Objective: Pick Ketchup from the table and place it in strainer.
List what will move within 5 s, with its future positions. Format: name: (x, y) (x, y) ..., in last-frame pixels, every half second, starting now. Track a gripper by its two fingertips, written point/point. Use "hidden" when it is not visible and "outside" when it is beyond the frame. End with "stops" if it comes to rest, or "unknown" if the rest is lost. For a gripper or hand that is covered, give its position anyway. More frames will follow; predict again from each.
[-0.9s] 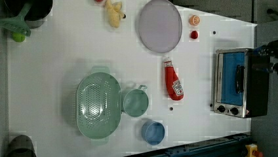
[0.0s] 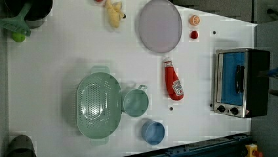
red ketchup bottle: (173, 81) (173, 81) (173, 81) (173, 81) (172, 81) (172, 81) (176, 81) (197, 80) (173, 88) (123, 108) (101, 108)
robot gripper: (258, 74)/(269, 92) (212, 83)/(228, 89) (196, 84)/(212, 86) (181, 86)/(194, 87) (168, 89)/(180, 89) (166, 88)/(174, 88) (171, 89)/(178, 89) (189, 89)/(197, 90) (164, 98)/(173, 100) (114, 120)/(122, 122) (94, 118)/(103, 119)

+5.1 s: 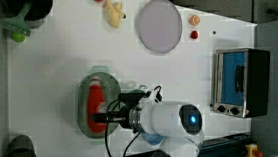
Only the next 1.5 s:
robot gripper: (91, 117)/(99, 118) (97, 107)/(111, 108) (138, 83)/(151, 88) (214, 70)/(225, 87)

